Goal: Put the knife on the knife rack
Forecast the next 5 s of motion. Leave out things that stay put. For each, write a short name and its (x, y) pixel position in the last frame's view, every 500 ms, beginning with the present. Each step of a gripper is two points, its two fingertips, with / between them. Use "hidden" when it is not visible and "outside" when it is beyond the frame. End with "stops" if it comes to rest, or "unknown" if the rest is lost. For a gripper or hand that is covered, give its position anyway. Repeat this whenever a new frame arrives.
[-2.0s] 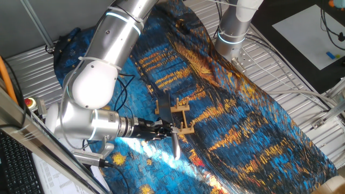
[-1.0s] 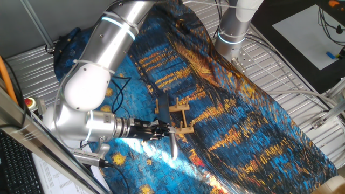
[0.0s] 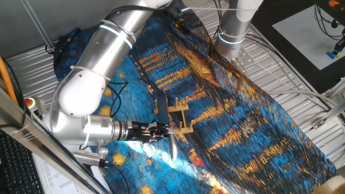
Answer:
gripper: (174, 132)/(171, 135) (175, 131)/(172, 134) (174, 132)/(172, 135) (174, 132)/(172, 135) (174, 132)/(172, 135) (174, 132)/(171, 135) (176, 130)/(169, 136) (176, 129)/(169, 136) (176, 128)/(169, 136) (176, 126)/(169, 133) (177, 123)/(168, 130)

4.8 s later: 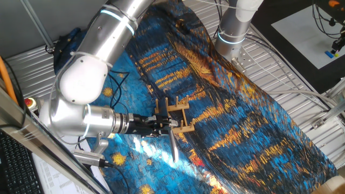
gripper: (177, 124)/(169, 131) (175, 121)/(167, 125) (164, 115)/(156, 115) (146, 106)/(141, 105) (137, 100)/(137, 100) (134, 99)/(134, 99) (130, 95)/(130, 95) (126, 86)/(126, 86) (125, 83)/(125, 83) (125, 84)/(125, 84) (121, 73)/(121, 73)

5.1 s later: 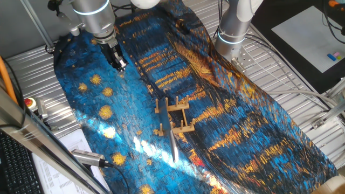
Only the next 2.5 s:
gripper: (121, 72)/(121, 72) (121, 70)/(121, 70) (121, 66)/(121, 66) (120, 67)/(120, 67) (121, 63)/(121, 63) (122, 62)/(122, 62)

